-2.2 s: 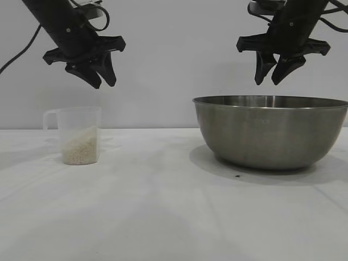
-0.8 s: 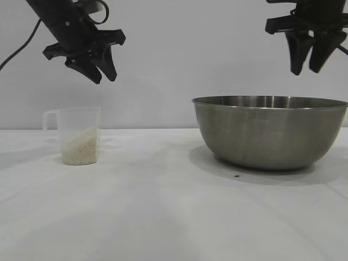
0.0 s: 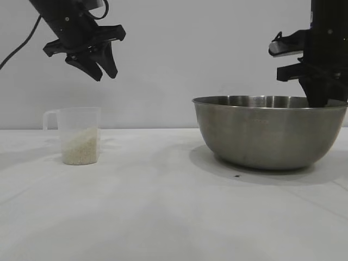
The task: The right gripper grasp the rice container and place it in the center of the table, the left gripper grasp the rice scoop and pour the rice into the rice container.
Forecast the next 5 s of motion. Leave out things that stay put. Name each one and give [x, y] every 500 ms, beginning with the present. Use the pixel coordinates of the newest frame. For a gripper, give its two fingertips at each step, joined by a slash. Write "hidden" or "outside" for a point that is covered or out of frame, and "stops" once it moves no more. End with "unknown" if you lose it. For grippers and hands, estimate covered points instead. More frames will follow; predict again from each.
stainless steel bowl: [270, 132] [239, 137] [208, 142] [209, 148] [209, 151] stops
left gripper: [99, 80]/[114, 78] [99, 78]/[114, 75] [99, 75]/[115, 72] [99, 75]/[115, 72] [99, 75]/[115, 72] [99, 75]/[115, 72] [99, 66]/[114, 62] [89, 49]/[105, 47] [61, 39]/[79, 42] outside outside
right gripper: [318, 115]/[328, 113] [293, 119]/[303, 117] [269, 123]/[278, 121] [259, 89]/[277, 89] [254, 72]/[276, 72] outside outside outside outside outside outside

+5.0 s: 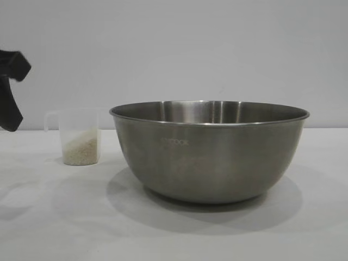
clear plastic measuring cup: [78, 136] [78, 136] [78, 136] [78, 136] [78, 136] [78, 136] [77, 136] [77, 136] [81, 121] [95, 105] [132, 89]
left gripper: outside outside [7, 145]/[18, 146] [22, 141]/[31, 140] [35, 140]/[40, 139] [43, 142]/[46, 145] [57, 138]/[64, 138] [64, 127]/[71, 127] [71, 106]/[76, 109] [91, 84]/[94, 90] [144, 62]/[145, 69]

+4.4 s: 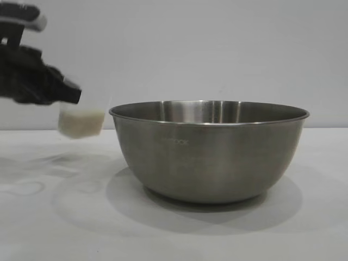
clear plastic measuring cup: [84, 109] [122, 94] [159, 78] [176, 75] [180, 79] [183, 77] [186, 69] [160, 52] [86, 76] [77, 124] [70, 146]
left gripper: [76, 90]/[80, 96] [129, 68]/[131, 75] [183, 46]/[182, 54] [210, 41]/[208, 49] [220, 48]/[215, 55] [224, 45]/[219, 53] [218, 39]/[212, 49] [161, 32]/[156, 43] [79, 58]/[84, 58] [69, 111]/[75, 112] [39, 154]/[45, 160]

